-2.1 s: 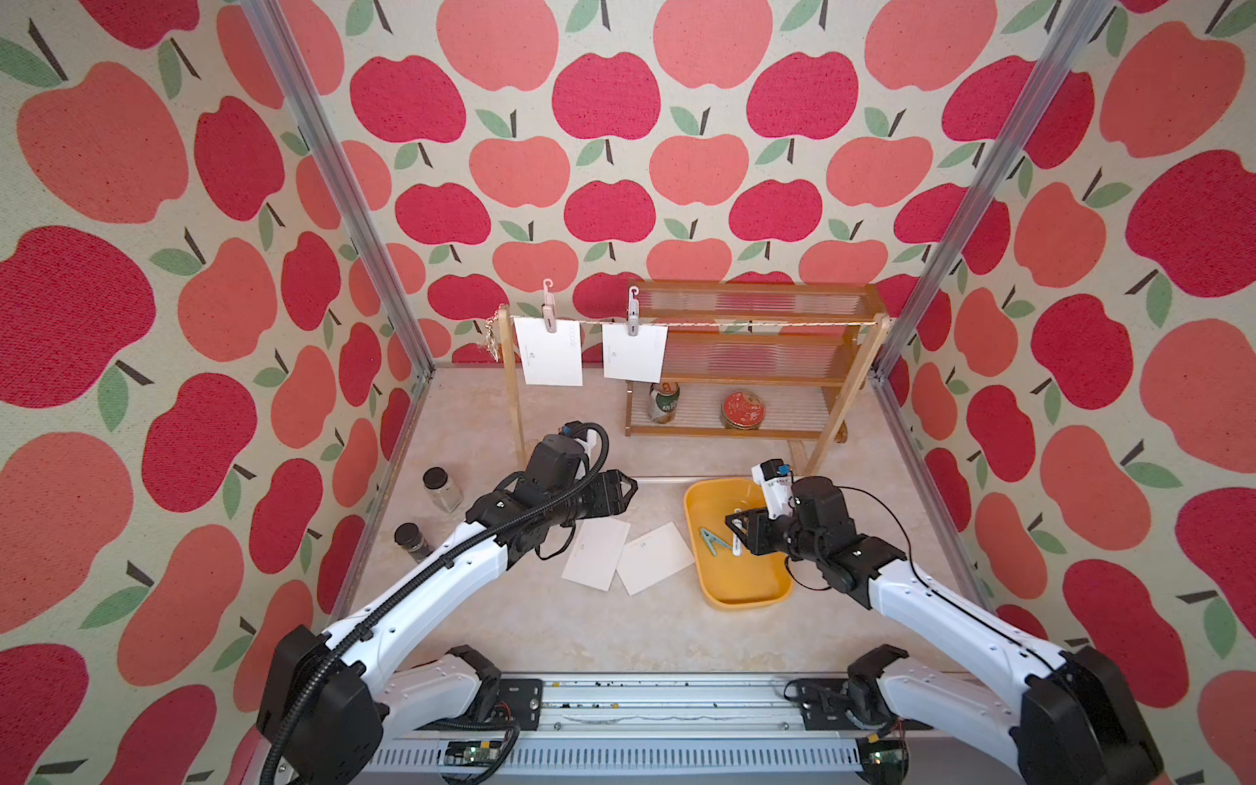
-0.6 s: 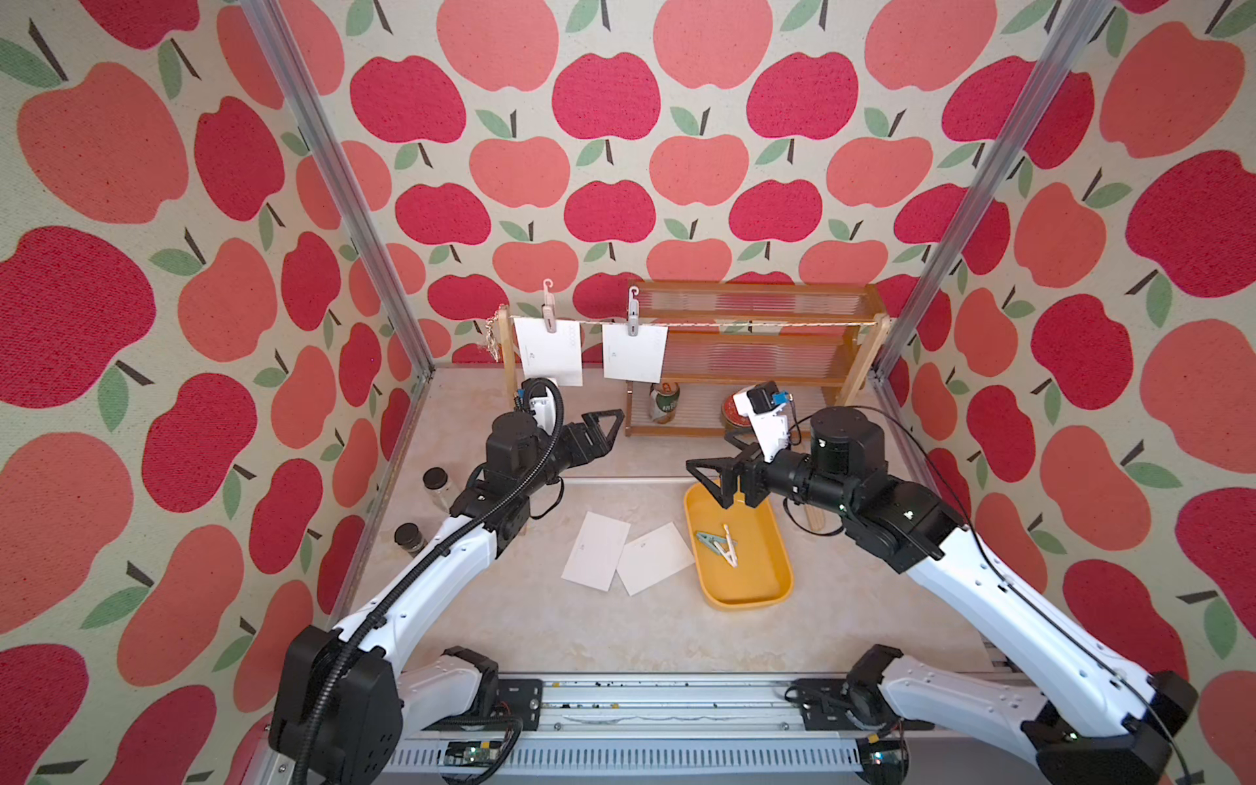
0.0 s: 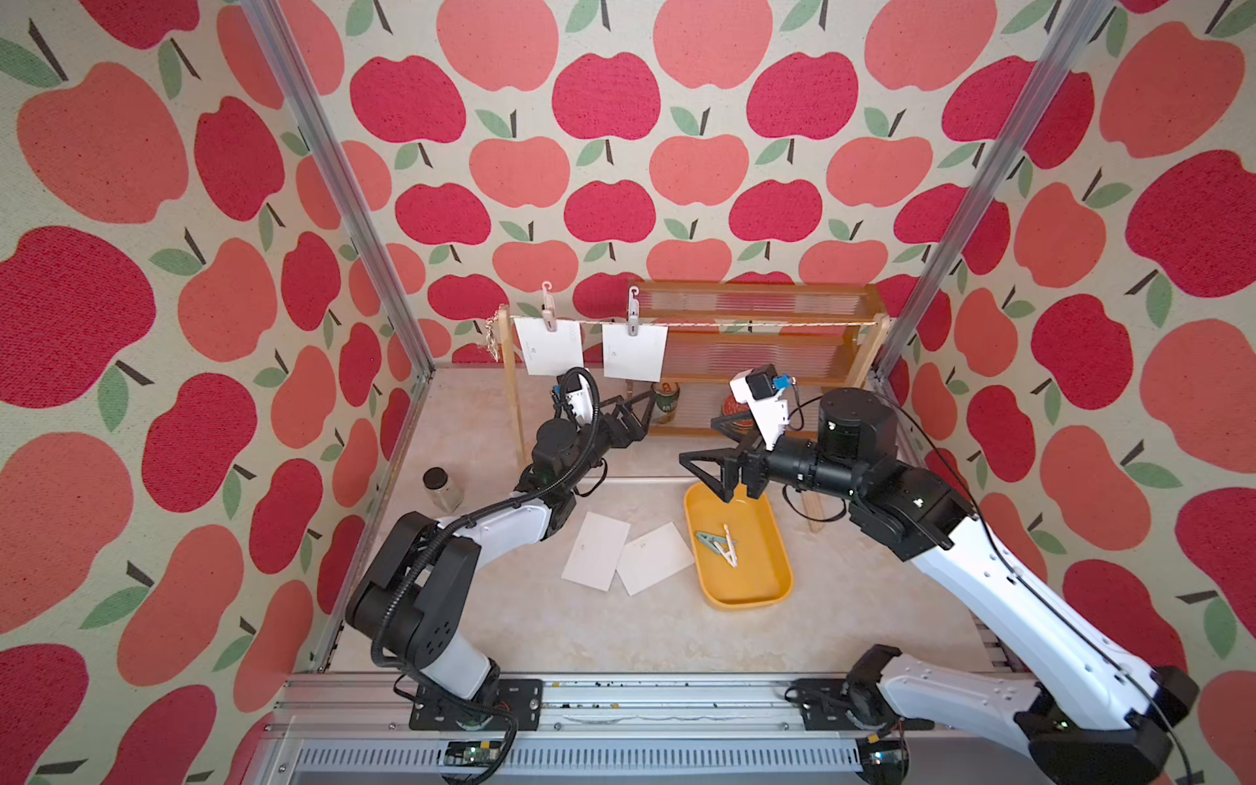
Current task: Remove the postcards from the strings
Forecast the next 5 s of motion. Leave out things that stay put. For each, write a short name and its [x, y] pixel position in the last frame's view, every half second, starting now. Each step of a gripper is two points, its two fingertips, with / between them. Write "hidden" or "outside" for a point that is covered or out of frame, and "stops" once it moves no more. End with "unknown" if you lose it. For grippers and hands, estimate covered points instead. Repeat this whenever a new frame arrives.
robot's left gripper: [624, 398]/[653, 394] [642, 367]/[662, 371] [649, 379]/[657, 381] [629, 389]/[641, 392] [630, 394]/[631, 394] [634, 386]/[635, 386] stops
robot's right gripper: [681, 457]/[711, 424] [681, 456]/[710, 422] [680, 454]/[709, 420] [673, 451]/[702, 418] [667, 431]/[697, 399] [660, 313]/[692, 292] [640, 286]/[664, 274] [629, 289]/[642, 279] [626, 290]/[633, 282] [620, 293]/[627, 282] [618, 287]/[622, 279]

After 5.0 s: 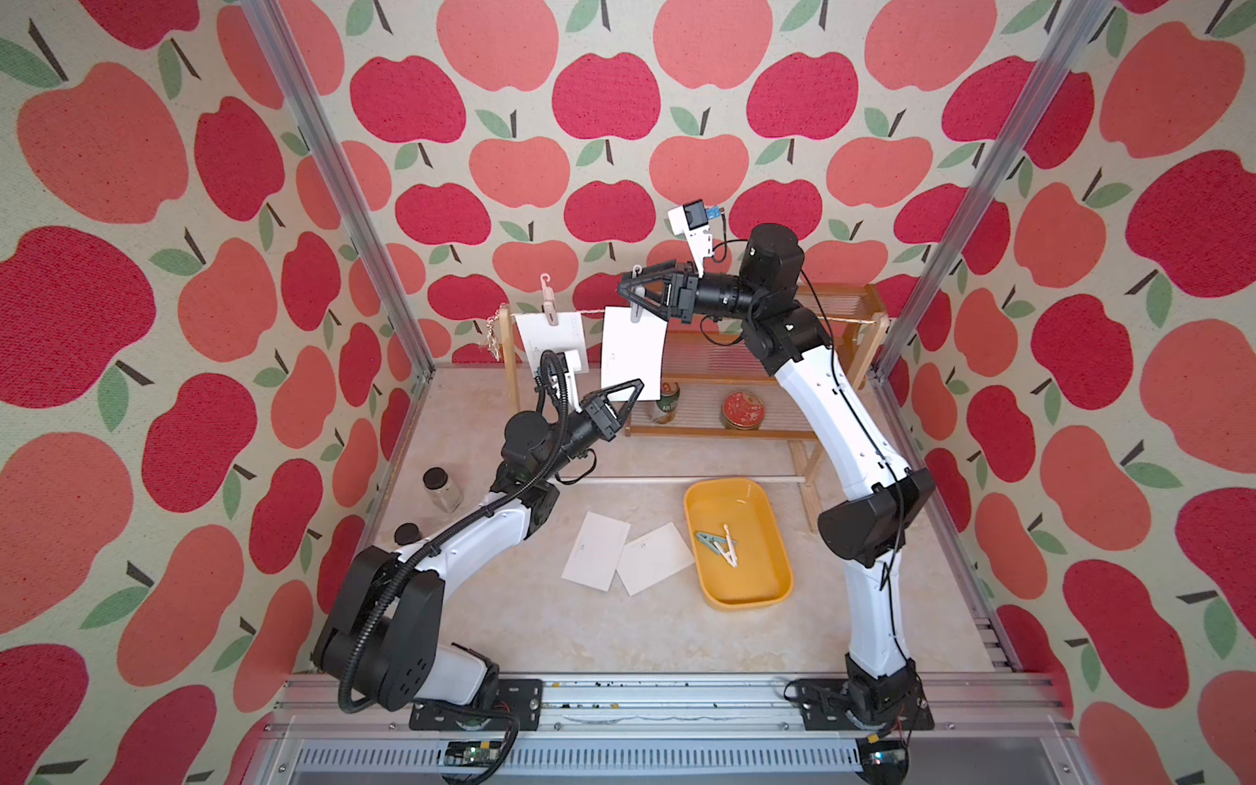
white postcard: [634, 353] [634, 353] [634, 355] [637, 365] [645, 395] [648, 433] [635, 495] [616, 526] [612, 538] stops
grey clothespin: [636, 294] [637, 296] [638, 296] [641, 293] [655, 283] [680, 285] [721, 339] [745, 408] [748, 466] [745, 507] [729, 524]
robot's left gripper: [640, 383]/[640, 383] [641, 384]/[641, 384] [642, 384]/[642, 384] [645, 392]/[645, 392] [649, 421]/[649, 421] [641, 456]/[642, 456] [623, 502]/[624, 502] [603, 530]/[604, 530] [571, 550]/[591, 538] [561, 536]/[584, 525] [597, 503]/[624, 499]
robot's right gripper: [618, 287]/[622, 279] [619, 285]/[621, 280] [620, 281]/[623, 278] [623, 277]/[626, 274] [636, 259]/[640, 256] [665, 261]/[670, 258] [708, 321]/[714, 315] [729, 393]/[735, 388] [732, 446]/[739, 442] [729, 486]/[737, 483] [709, 510]/[718, 508]

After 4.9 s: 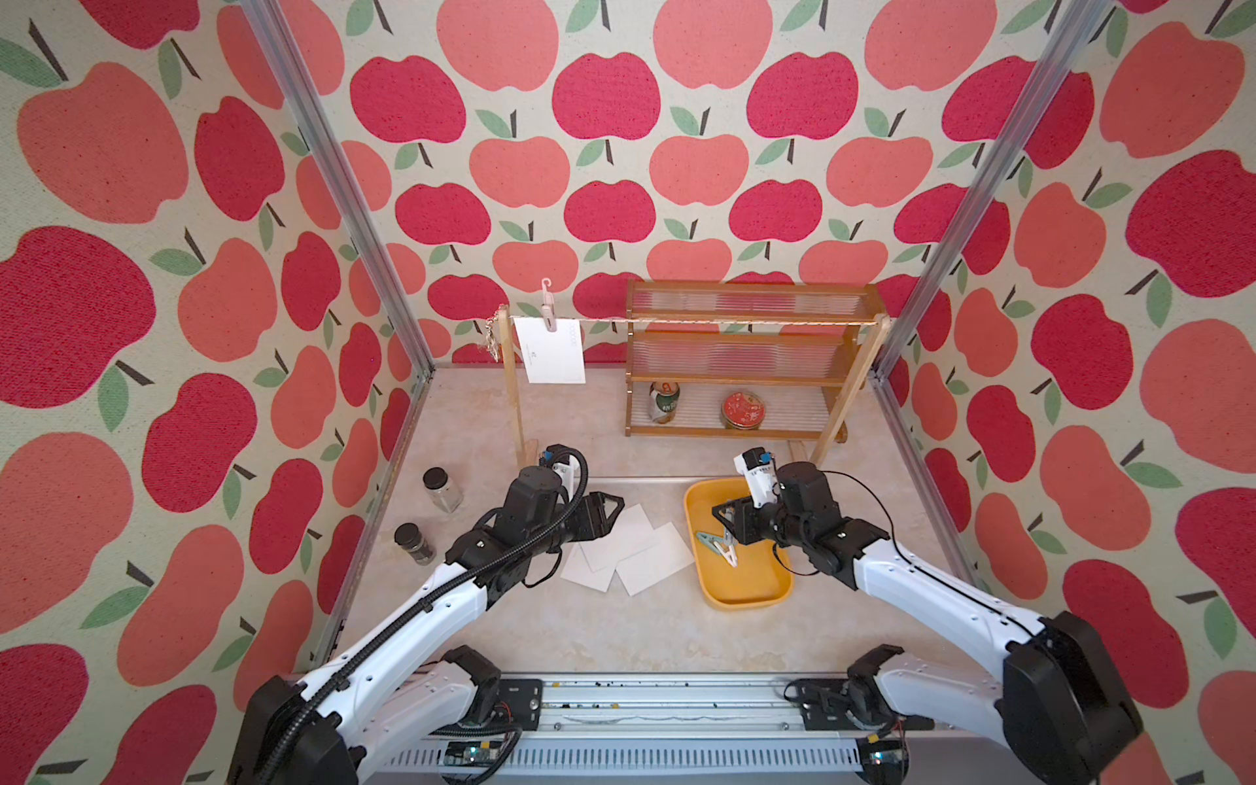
grey clothespin: [732, 524] [716, 526] [709, 528] stops
robot's left gripper: [594, 506]/[621, 503] [594, 484]/[621, 479] [577, 468]/[605, 458] [551, 452]/[582, 436] [549, 412]/[573, 401] [555, 391]/[578, 383] [559, 378]/[572, 374] [568, 382]/[569, 382] [558, 402]/[571, 400] [533, 439]/[562, 427] [494, 463]/[533, 447]
robot's right gripper: [713, 511]/[722, 509] [703, 512]/[715, 509] [699, 501]/[722, 494] [662, 486]/[697, 460] [650, 474]/[680, 442] [645, 472]/[674, 437] [643, 472]/[672, 437] [639, 470]/[668, 435] [637, 463]/[666, 427] [637, 462]/[666, 425] [647, 461]/[677, 422]

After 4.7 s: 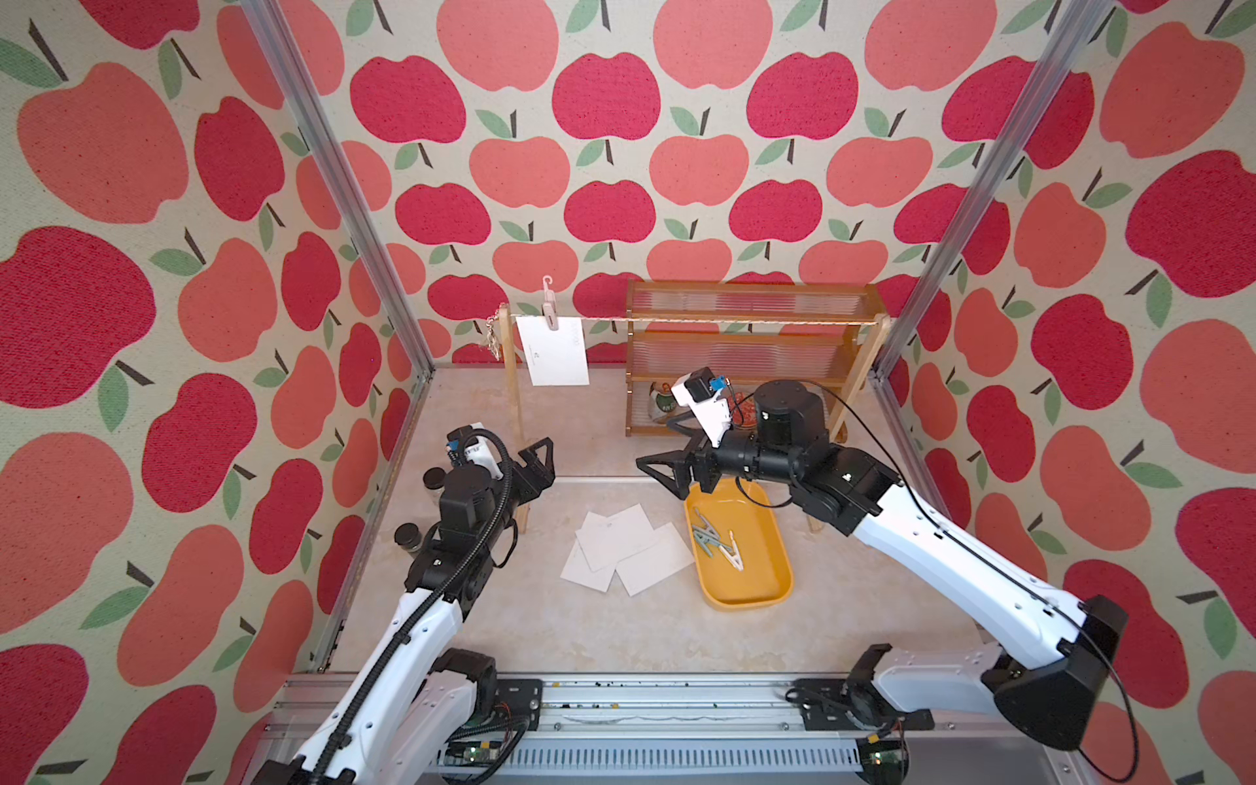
white postcard: [553, 351] [553, 350] [555, 349] [585, 349] [600, 349] [603, 349] [603, 349] [603, 346] stops
pink clothespin: [549, 304] [549, 304] [553, 304] [585, 304] [600, 304] [603, 304] stops
wooden stand with string: [685, 408] [685, 408] [688, 408] [716, 408] [729, 408] stops
robot's left gripper: [513, 460]/[547, 443] [490, 453]/[531, 439] [504, 431]/[540, 426] [540, 430]/[573, 430] [544, 430]/[582, 429] [538, 445]/[584, 443] [594, 434]/[633, 438] [599, 389]/[633, 392] [606, 367]/[634, 373] stops
robot's right gripper: [638, 462]/[667, 424] [654, 466]/[685, 426] [660, 469]/[691, 428] [658, 469]/[690, 429] [659, 469]/[690, 429] [664, 462]/[696, 424] stops

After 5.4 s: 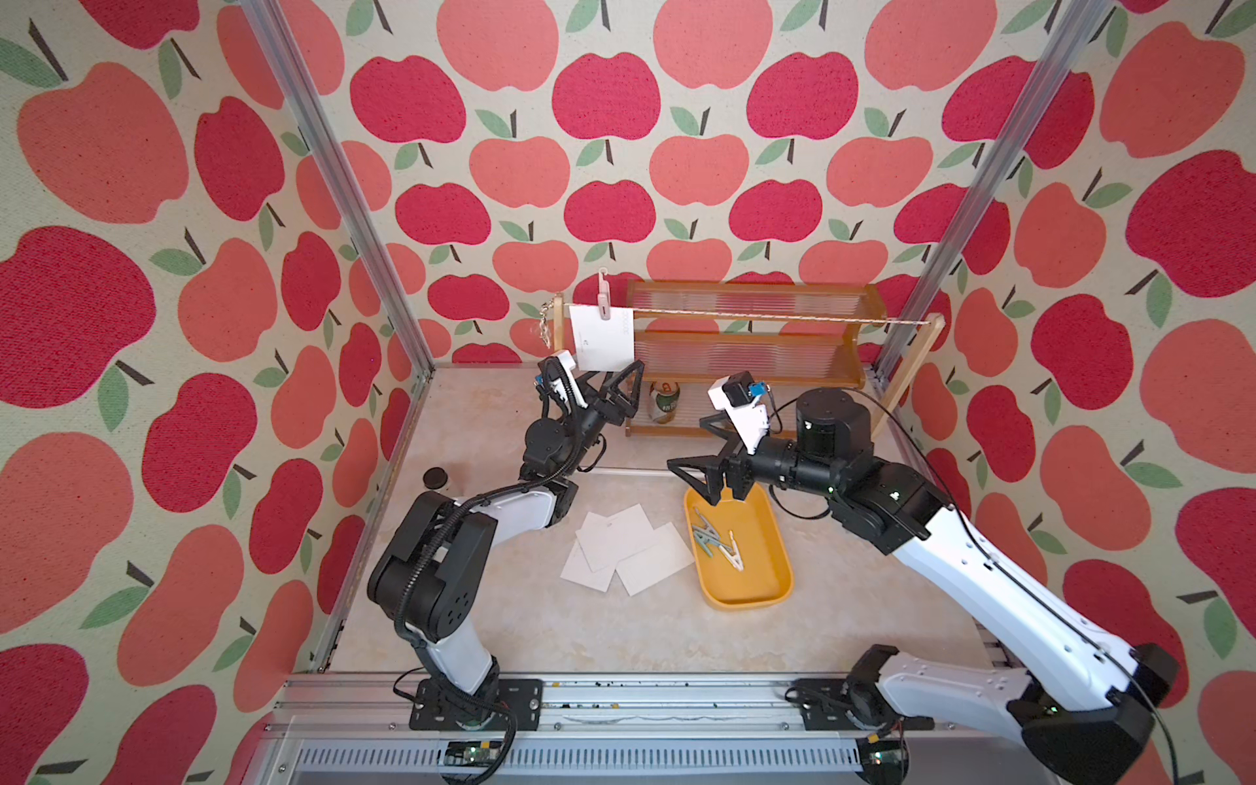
white postcard: [603, 338] [604, 332] [605, 337] [602, 340] [600, 341] [599, 343] [599, 343] [599, 345] [600, 348] [600, 361] [616, 398]
pink clothespin: [603, 294] [605, 277] [606, 274] [608, 278] [608, 280] [608, 282] [608, 284] [608, 286] [608, 287] [616, 274] [643, 264]
robot's left gripper: [614, 362]/[640, 364] [616, 359]/[634, 362] [619, 374]/[619, 375] [611, 377]/[611, 377] [608, 380]/[609, 380] [608, 381]/[608, 381] [608, 383]/[609, 383] [608, 384]/[609, 384] [609, 384]/[609, 384] [609, 401]/[609, 401] [616, 433]/[617, 433]
robot's right gripper: [669, 463]/[700, 424] [665, 465]/[695, 427] [651, 435]/[682, 395] [625, 315]/[662, 280] [605, 281]/[630, 264] [596, 278]/[608, 267] [595, 279]/[602, 272] [596, 278]/[601, 273] [598, 275]/[601, 271] [605, 262]/[609, 257] [632, 244]/[637, 239]

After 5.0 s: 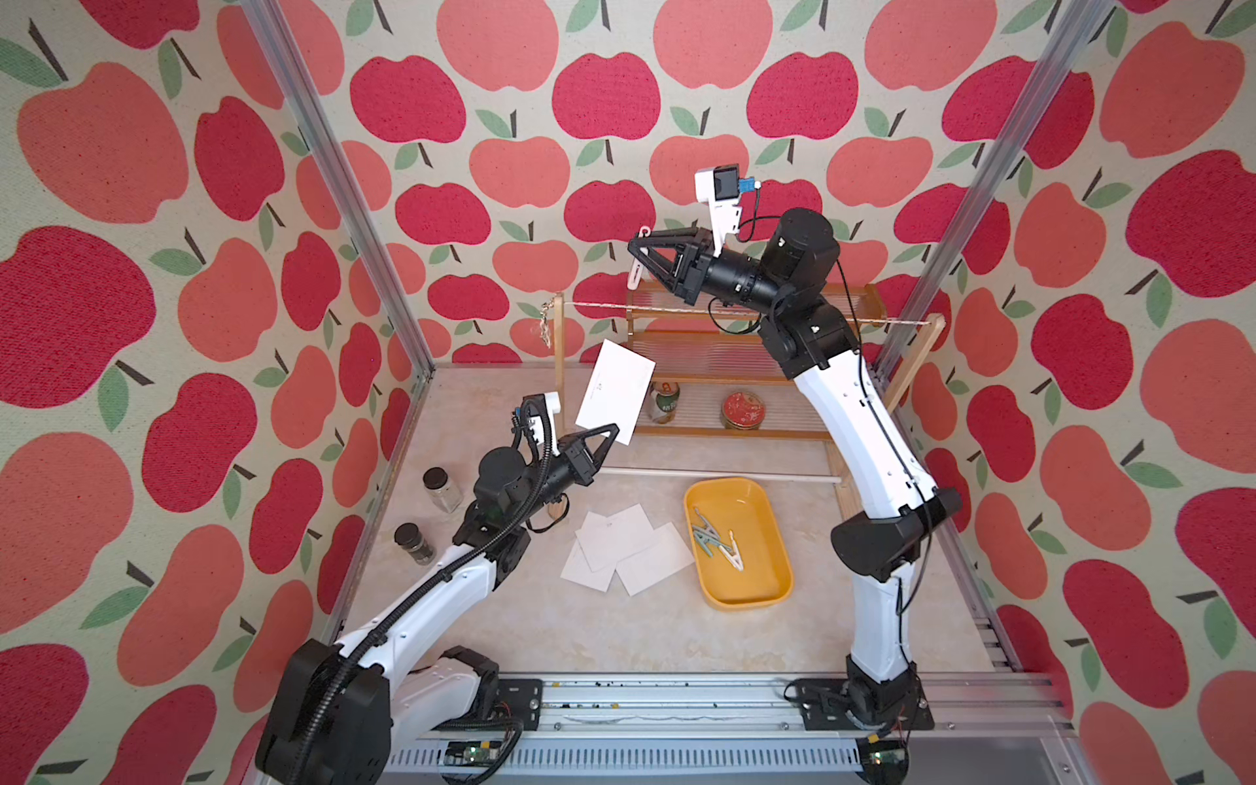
white postcard: [614, 392] [636, 470] [637, 521] [631, 535] stops
pink clothespin: [640, 259] [683, 333] [715, 399] [732, 452] [736, 499] [731, 519] stops
robot's left gripper: [615, 429]/[616, 429] [624, 485]/[625, 485] [618, 523]/[619, 523] [575, 552]/[595, 539] [559, 532]/[582, 520] [576, 522]/[601, 513] [578, 508]/[604, 501] [555, 473]/[601, 465] [476, 471]/[526, 456] [446, 484]/[495, 470] [458, 487]/[505, 478]
robot's right gripper: [630, 244]/[635, 238] [676, 308]/[681, 300] [707, 394]/[713, 387] [722, 441]/[730, 435] [723, 481]/[733, 477] [712, 507]/[723, 505] [709, 501]/[749, 495] [745, 491]/[794, 482] [825, 485]/[882, 491] [804, 479]/[855, 478] [797, 471]/[846, 467]

